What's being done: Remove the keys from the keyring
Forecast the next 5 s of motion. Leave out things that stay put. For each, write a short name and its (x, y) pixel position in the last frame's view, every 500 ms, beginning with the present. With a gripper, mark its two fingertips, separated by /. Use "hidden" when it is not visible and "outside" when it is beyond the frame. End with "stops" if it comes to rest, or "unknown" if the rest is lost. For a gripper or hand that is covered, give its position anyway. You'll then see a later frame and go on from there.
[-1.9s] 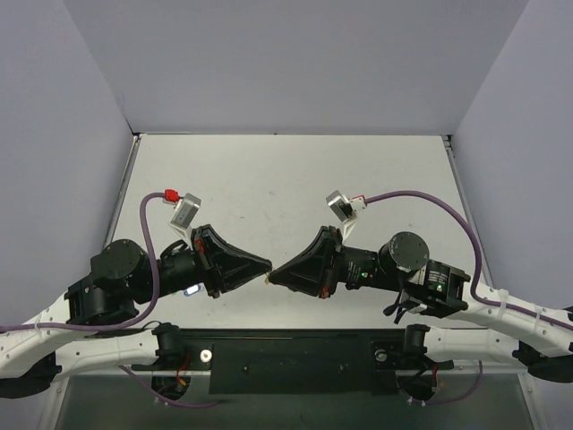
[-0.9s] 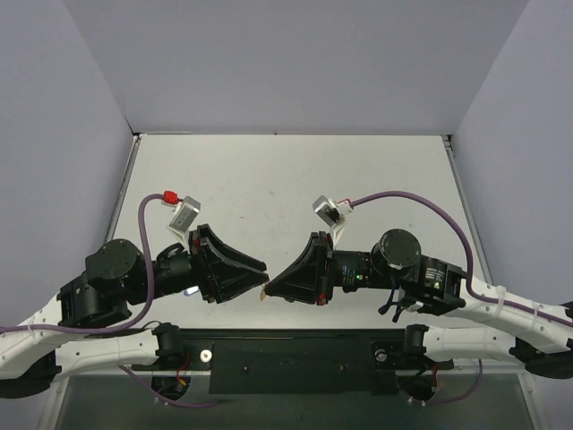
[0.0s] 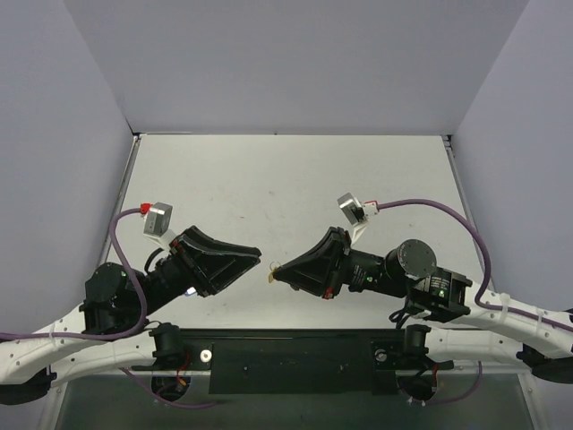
silver key: (287, 279) (288, 278) (289, 276) (289, 277) (288, 278) (288, 282) (285, 293) (282, 301) (279, 299) (278, 292) (278, 288)
yellow key tag with keyring: (272, 273) (274, 272) (275, 269) (277, 266) hidden hidden (272, 290) (271, 294) (267, 292) (266, 284) (266, 280)
robot's left gripper: (260, 250)/(259, 256) (264, 244)/(263, 248) (275, 251)/(274, 255) (281, 256)/(281, 259) (283, 256)/(283, 257) (282, 261)/(282, 261) (279, 277)/(279, 277) (281, 287)/(281, 287) (265, 277)/(267, 291) (259, 267)/(259, 278) (268, 263)/(268, 270)
robot's right gripper: (274, 272)/(275, 270) (276, 269)/(277, 267) (277, 266)/(277, 264) (277, 267)/(277, 265) (277, 267)/(277, 265) (277, 271)/(277, 269) (272, 285)/(272, 283) (272, 295)/(272, 292) (267, 290)/(267, 288) (266, 285)/(267, 283) (269, 278)/(269, 276)

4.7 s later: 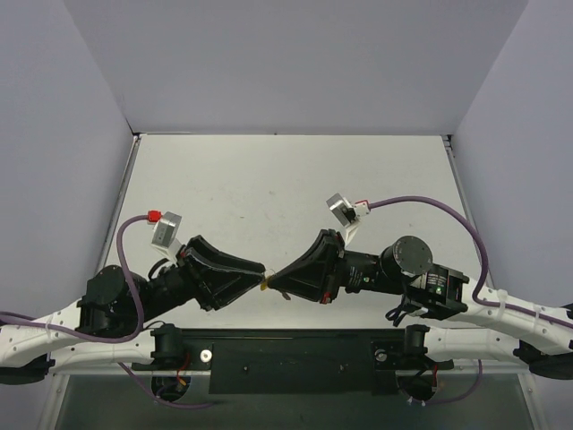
silver key: (278, 289) (278, 288) (278, 287) (275, 296) (271, 305) (271, 313) (270, 316) (273, 306) (276, 298) stops
yellow key tag with keyring: (266, 282) (266, 279) (266, 279) (263, 288) (260, 299) (259, 307) (259, 310) (260, 299) (264, 291) (267, 287) (267, 287)
robot's left gripper: (264, 266)/(264, 274) (267, 261)/(267, 267) (266, 263)/(266, 263) (266, 267)/(266, 267) (261, 283)/(261, 283) (260, 295)/(260, 295) (259, 295)/(261, 302) (245, 270)/(247, 283) (267, 262)/(268, 272) (270, 262)/(270, 269) (275, 265)/(275, 268)
robot's right gripper: (269, 281)/(269, 278) (269, 278)/(269, 276) (269, 278)/(269, 276) (267, 281)/(267, 279) (260, 297)/(261, 295) (261, 308)/(261, 306) (260, 313)/(260, 310) (262, 302)/(263, 299) (266, 289)/(267, 287) stops

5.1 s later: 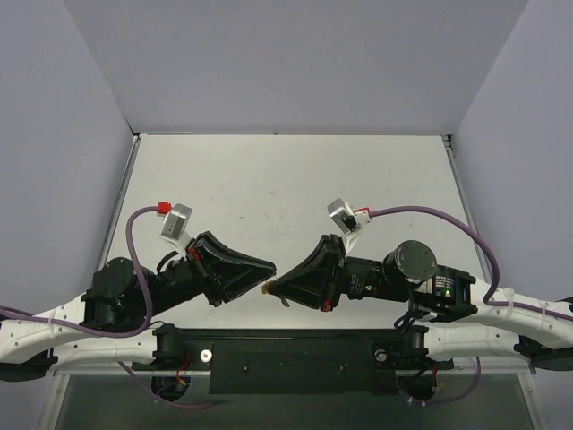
silver key: (279, 295) (279, 296) (282, 311) (281, 317) (279, 316) (283, 309) stops
yellow key tag with keyring: (267, 287) (267, 287) (270, 303) (269, 310) (266, 309) (272, 299) (274, 295) stops
robot's left gripper: (275, 265)/(275, 268) (276, 269)/(276, 269) (279, 287)/(279, 287) (280, 307)/(280, 307) (265, 288)/(268, 298) (259, 285)/(261, 294) (269, 286)/(271, 296) (273, 287)/(274, 296) (273, 288)/(274, 295) (273, 285)/(274, 294) (275, 288)/(275, 288)
robot's right gripper: (269, 288)/(269, 285) (269, 288)/(269, 285) (271, 303)/(271, 300) (272, 320)/(273, 317) (269, 314)/(269, 311) (277, 300)/(277, 297) stops

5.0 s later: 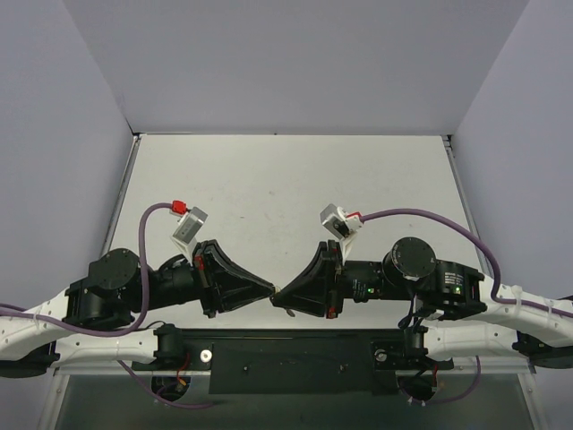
silver key: (282, 305) (281, 290) (275, 288) (276, 290) (277, 295) (278, 299) (278, 299) (285, 289) (302, 267) (323, 250) hidden
yellow key tag with keyring: (274, 293) (275, 285) (268, 281) (270, 283) (270, 286) (269, 289) (267, 291) (270, 287) (275, 281) hidden hidden
robot's left gripper: (275, 288)/(275, 288) (276, 279)/(276, 279) (268, 275)/(268, 275) (269, 276)/(269, 276) (270, 278)/(270, 278) (269, 282)/(269, 282) (264, 288)/(264, 288) (266, 287)/(266, 287) (275, 280)/(275, 280) (252, 264)/(252, 264) (223, 266)/(223, 266)
robot's right gripper: (273, 300)/(273, 297) (272, 303)/(273, 294) (276, 301)/(277, 289) (269, 294)/(270, 288) (269, 292)/(269, 289) (268, 295)/(269, 292) (269, 295)/(270, 293) (271, 291)/(272, 289) (296, 257)/(298, 255) (324, 253)/(326, 254) (315, 262)/(318, 262)

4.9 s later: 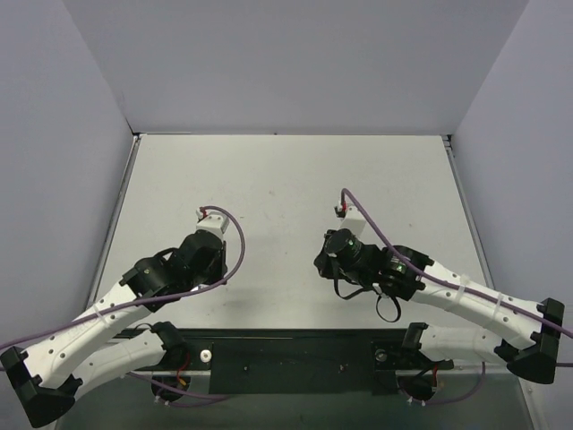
silver key: hidden hidden (291, 237) (283, 247) (279, 252) stops
robot's left gripper: (225, 268)/(225, 268) (222, 260)/(222, 260) (218, 257)/(218, 257) (220, 258)/(220, 258) (220, 257)/(220, 257) (218, 257)/(218, 257) (222, 258)/(222, 258) (243, 237)/(243, 237) (238, 216)/(263, 217) (203, 233)/(232, 235) (195, 247)/(223, 250)
robot's right gripper: (317, 261)/(320, 261) (302, 246)/(305, 245) (289, 238)/(291, 238) (276, 239)/(298, 236) (289, 236)/(316, 232) (364, 265)/(393, 261) (387, 263)/(417, 263) (381, 265)/(412, 263) (380, 265)/(411, 263) (380, 264)/(412, 263) (398, 260)/(433, 263)

